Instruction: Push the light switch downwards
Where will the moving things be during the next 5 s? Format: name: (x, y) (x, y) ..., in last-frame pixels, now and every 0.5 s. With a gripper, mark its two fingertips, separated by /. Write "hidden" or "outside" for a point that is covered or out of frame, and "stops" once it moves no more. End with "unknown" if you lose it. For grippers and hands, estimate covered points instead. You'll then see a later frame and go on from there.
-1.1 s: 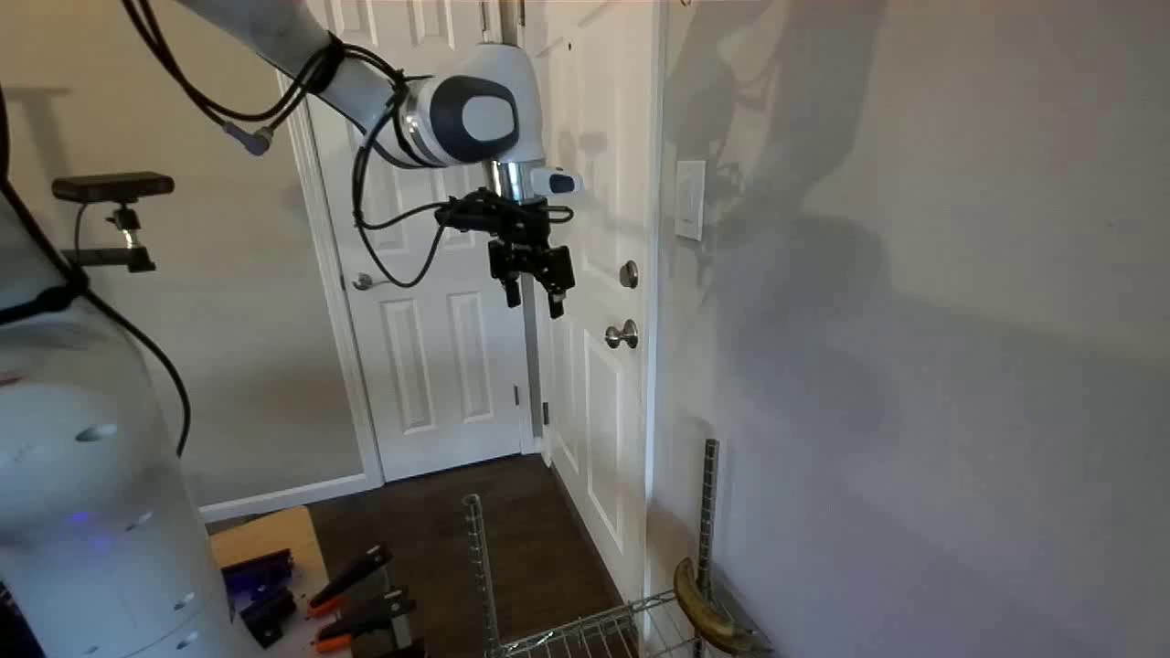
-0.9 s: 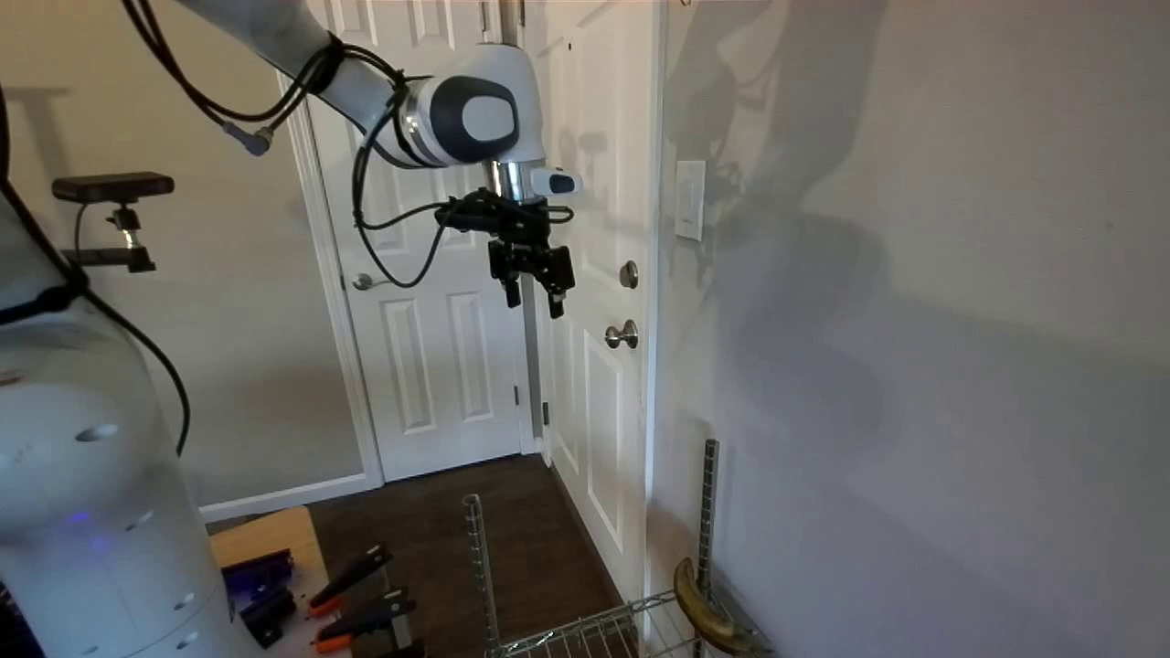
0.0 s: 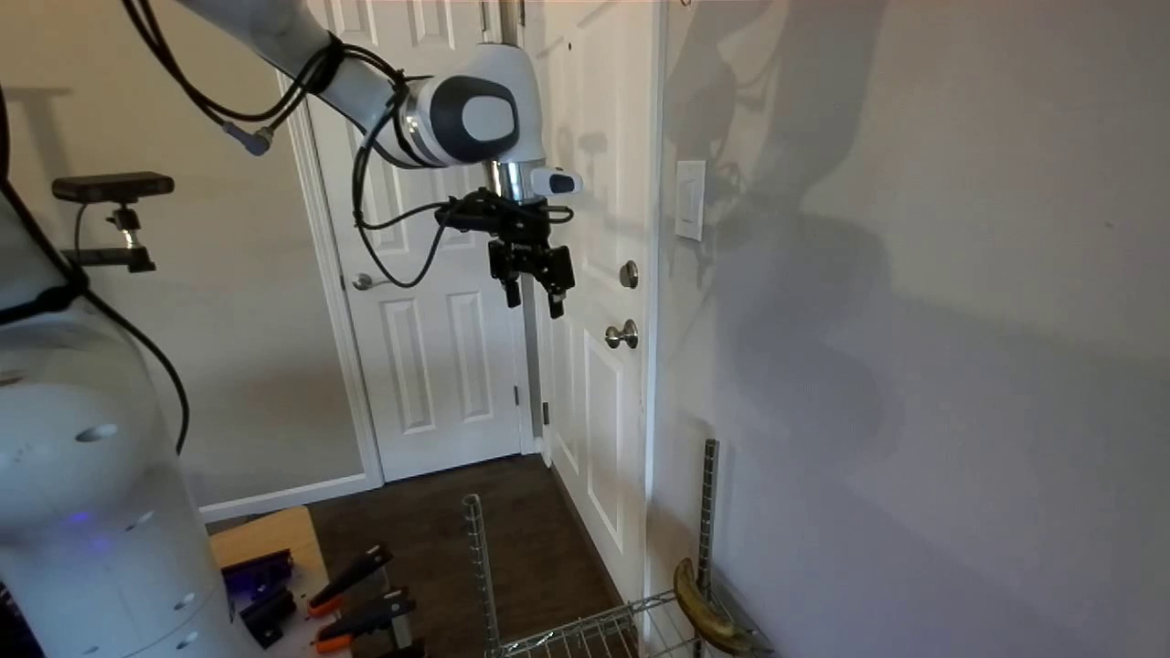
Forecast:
gripper: (556, 317)/(518, 308) (558, 311)/(519, 304) (586, 281)/(544, 287) (616, 249)/(573, 267) (649, 231)/(606, 254) (664, 214)/(623, 242) (670, 198)/(630, 228) (664, 186)/(626, 217) (686, 191)/(647, 222) (689, 199)/(649, 226) (663, 202)/(624, 227)

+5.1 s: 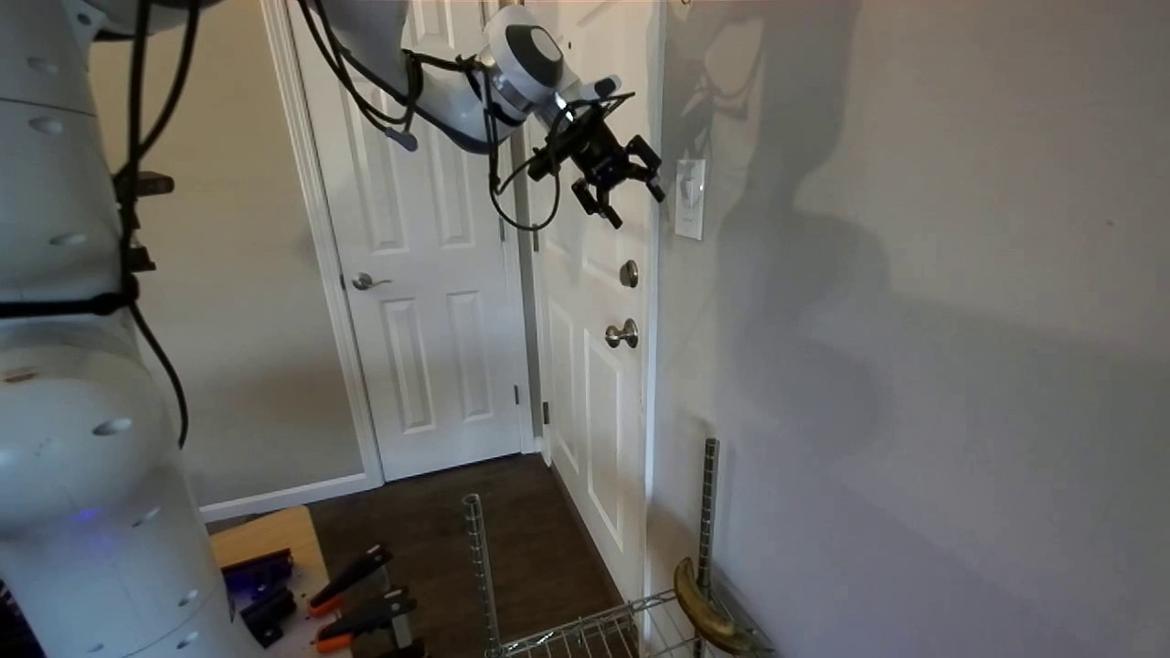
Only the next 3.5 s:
gripper: (662, 202)/(623, 226) (682, 199)/(642, 225) (687, 202)/(646, 226) (676, 198)/(636, 223) (679, 192)/(639, 218) (688, 195)/(648, 223) (690, 197)/(651, 225) (644, 208)/(603, 229)

